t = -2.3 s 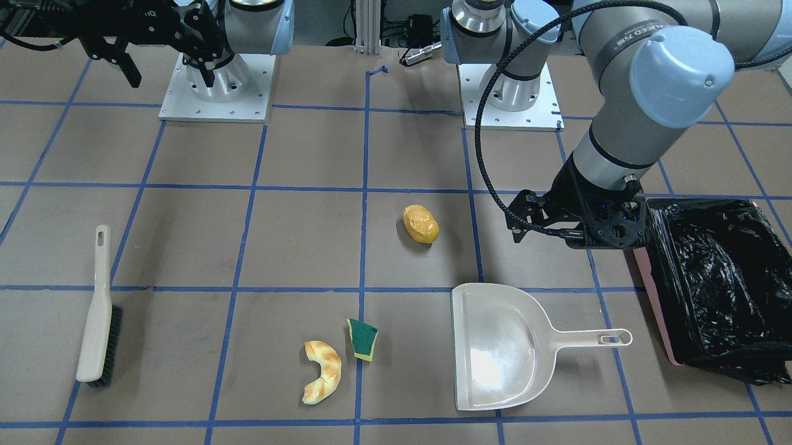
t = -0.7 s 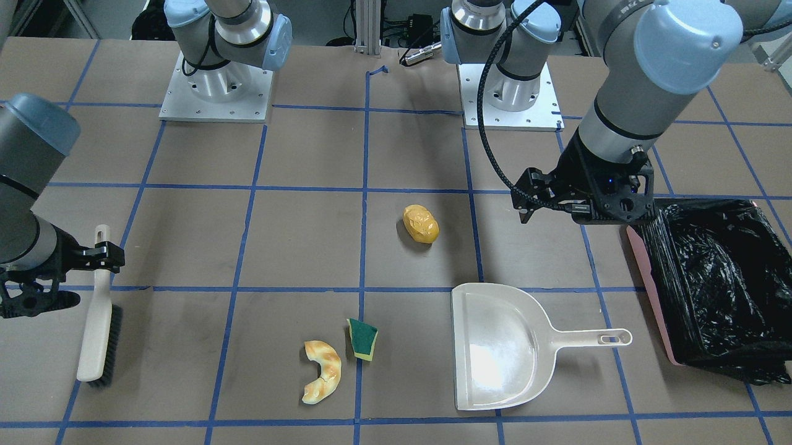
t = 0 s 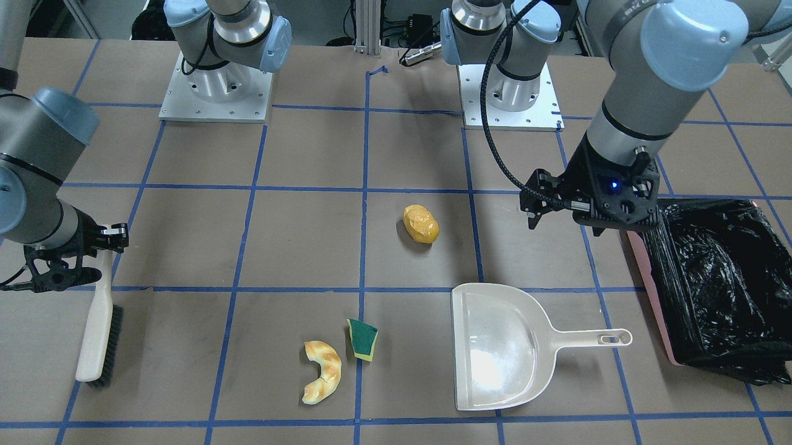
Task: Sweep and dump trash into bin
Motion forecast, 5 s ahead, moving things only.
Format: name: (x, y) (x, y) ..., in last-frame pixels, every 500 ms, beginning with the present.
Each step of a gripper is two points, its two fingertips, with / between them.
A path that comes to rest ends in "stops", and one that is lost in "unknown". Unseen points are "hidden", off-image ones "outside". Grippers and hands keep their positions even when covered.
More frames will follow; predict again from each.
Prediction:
white hand brush with black bristles: (98, 318) (107, 323) (169, 335) (236, 338) (302, 341) (355, 325) (404, 305) (442, 295) (454, 299) (465, 304) (457, 292)
curved croissant: (323, 372) (323, 372) (323, 372) (331, 370) (340, 368) (378, 350) (425, 330) (461, 322) (484, 327) (506, 333) (526, 332)
green and yellow sponge: (363, 339) (363, 339) (363, 339) (363, 339) (363, 339) (392, 317) (431, 291) (465, 276) (473, 275) (480, 274) (484, 271)
yellow potato: (421, 224) (421, 224) (421, 224) (421, 224) (421, 224) (421, 224) (423, 224) (458, 221) stops
robot's left gripper: (591, 234)/(533, 227) (625, 298)/(569, 274) (655, 344)/(609, 301) (646, 366)/(620, 316) (618, 365)/(604, 317) (601, 360)/(589, 317) (594, 348)/(588, 330) (594, 348)/(588, 331) (594, 348)/(589, 331) (598, 349)/(593, 331) (602, 351)/(597, 333)
robot's right gripper: (122, 249)/(97, 253) (111, 251)/(96, 254) (184, 264)/(168, 264) (252, 278)/(237, 278) (306, 279)/(292, 279) (352, 265)/(339, 266) (405, 246)/(392, 246) (449, 236)/(436, 236) (488, 242)/(475, 242) (506, 245)/(492, 245) (456, 215)/(442, 214)

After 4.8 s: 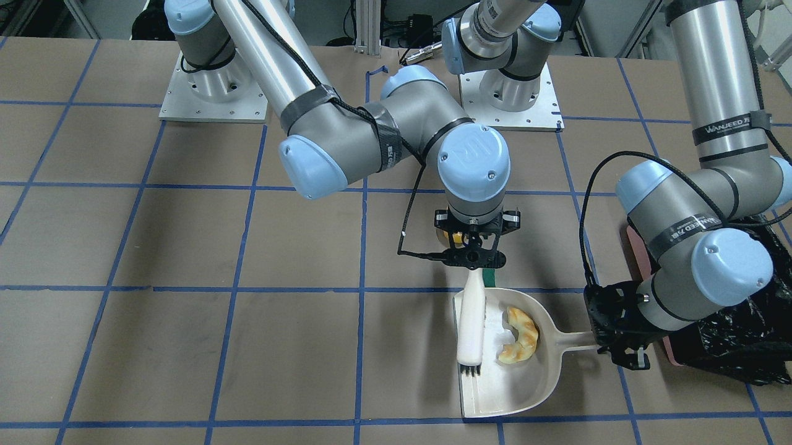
white hand brush with black bristles: (471, 307) (435, 269) (399, 232) (392, 214) (418, 221) (444, 227) (468, 239) (489, 262) (506, 281) (474, 256) (462, 236)
white dustpan: (516, 350) (531, 337) (545, 325) (551, 313) (547, 304) (542, 294) (540, 289) (542, 291) (545, 291) (558, 275) (565, 261)
curved croissant: (520, 336) (534, 326) (549, 315) (555, 305) (550, 296) (546, 287) (545, 282) (548, 287) (553, 289) (567, 274) (574, 259)
green and yellow sponge: (484, 273) (485, 269) (486, 264) (486, 260) (485, 256) (483, 252) (491, 256) (514, 273) (536, 288) (550, 272) (556, 258)
yellow potato: (457, 225) (457, 224) (457, 222) (462, 221) (474, 220) (486, 218) (495, 217) (497, 217) (499, 216) (500, 214) (503, 211)
robot's left gripper: (600, 350)/(595, 332) (615, 351)/(612, 334) (643, 350)/(640, 332) (630, 324)/(629, 308) (623, 311)/(622, 295) (619, 306)/(617, 290) (618, 306)/(617, 291) (619, 307)/(618, 291) (624, 310)/(623, 294) (643, 301)/(643, 286) (639, 272)/(639, 257)
robot's right gripper: (485, 234)/(471, 233) (411, 186)/(396, 185) (382, 167)/(369, 165) (414, 140)/(402, 136) (442, 131)/(431, 127) (467, 155)/(457, 151) (498, 190)/(487, 186) (520, 213)/(508, 210) (526, 223)/(514, 221) (490, 192)/(477, 189) (462, 170)/(450, 167)

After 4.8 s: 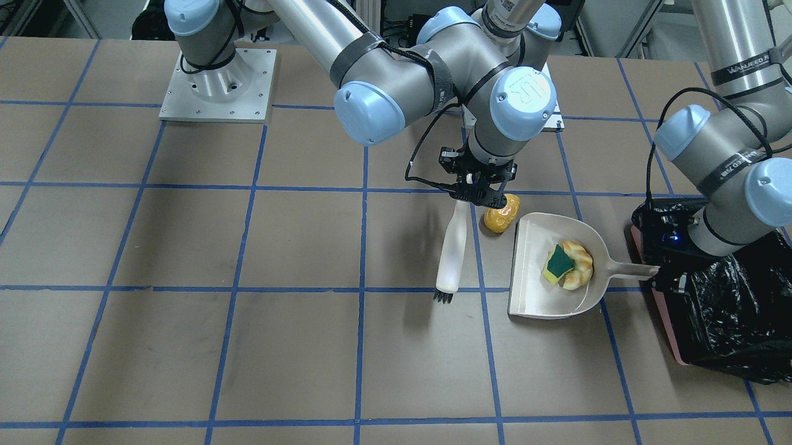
white hand brush with black bristles: (455, 241) (471, 230) (487, 218) (504, 210) (529, 216) (520, 219) (465, 222) (297, 269) (171, 302) (112, 314) (93, 317)
white dustpan: (567, 266) (562, 253) (556, 240) (552, 229) (552, 229) (550, 230) (548, 231) (576, 231) (614, 234) (667, 240) (718, 235)
curved croissant: (575, 265) (571, 251) (566, 237) (562, 226) (562, 227) (559, 228) (555, 230) (582, 229) (617, 231) (665, 238) (717, 226)
green and yellow sponge: (558, 263) (553, 250) (548, 237) (545, 226) (550, 226) (547, 227) (539, 230) (566, 230) (603, 233) (658, 241) (712, 233)
yellow potato: (501, 213) (505, 207) (509, 202) (513, 198) (520, 201) (521, 204) (518, 205) (544, 200) (579, 200) (629, 206) (680, 203)
robot's left gripper: (645, 284)/(645, 269) (634, 255)/(633, 241) (628, 240)/(627, 226) (627, 239)/(626, 225) (628, 239)/(627, 225) (627, 241)/(625, 227) (617, 244)/(615, 230) (637, 243)/(632, 229) (682, 234)/(674, 219) (717, 229)/(705, 214) (777, 208)/(764, 194)
robot's right gripper: (472, 180)/(459, 177) (466, 156)/(455, 152) (494, 155)/(483, 152) (519, 166)/(508, 164) (545, 171)/(533, 169) (556, 164)/(543, 163) (486, 163)/(473, 160) (330, 201)/(315, 198) (170, 235)/(154, 234) (120, 249)/(104, 249) (116, 246)/(101, 245)

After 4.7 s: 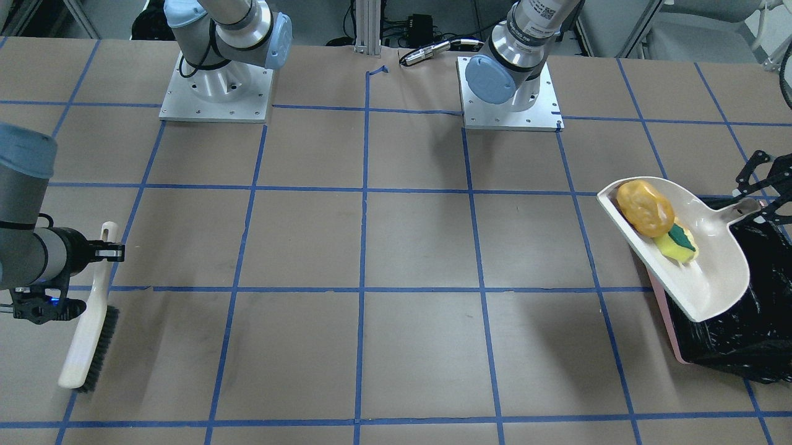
white dustpan: (684, 242) (734, 231) (782, 220) (780, 229) (779, 239) (765, 249) (702, 264) (640, 279) (569, 318) (499, 358) (478, 374)
curved croissant: (681, 240) (733, 220) (785, 200) hidden hidden hidden hidden (708, 316) hidden hidden hidden
green and yellow sponge: (676, 244) (730, 229) (781, 215) (755, 245) (728, 276) (707, 300) (707, 300) (708, 299) hidden hidden hidden
yellow potato: (645, 208) (697, 201) (747, 195) (726, 215) (706, 236) (689, 252) (685, 249) (682, 246) hidden hidden hidden
robot's left gripper: (734, 225)/(721, 210) outside/(780, 183) outside outside outside outside outside (754, 270)/(745, 252) (643, 320)/(636, 301) (587, 351)/(581, 332) (564, 369)/(558, 351)
robot's right gripper: (118, 249)/(103, 248) (115, 246)/(100, 245) (115, 248)/(100, 247) (119, 253)/(85, 252) (98, 254)/(39, 251) (84, 220)/(16, 215) (164, 167)/(95, 167) (223, 141)/(155, 141) (222, 133)/(152, 134) stops

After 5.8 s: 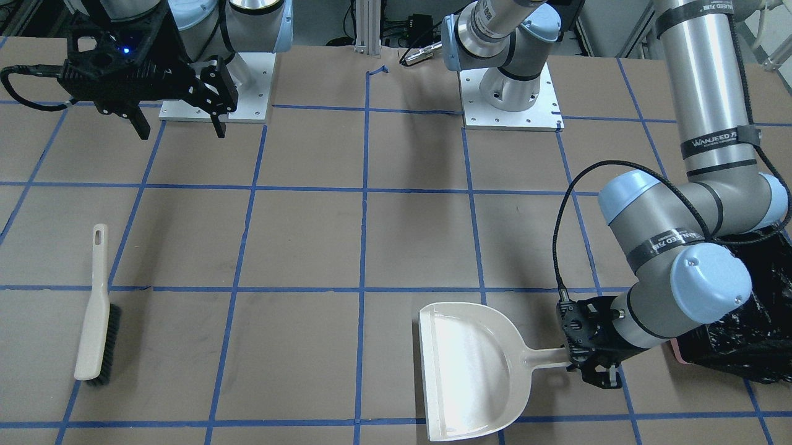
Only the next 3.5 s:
white dustpan: (480, 368) (499, 346) stops
robot's left gripper: (569, 368)/(564, 349) (583, 353)/(580, 335) (587, 355)/(582, 330) (607, 368)/(589, 318) (608, 343)/(572, 293) (623, 286)/(571, 245) (623, 241)/(566, 216) (621, 217)/(564, 205)

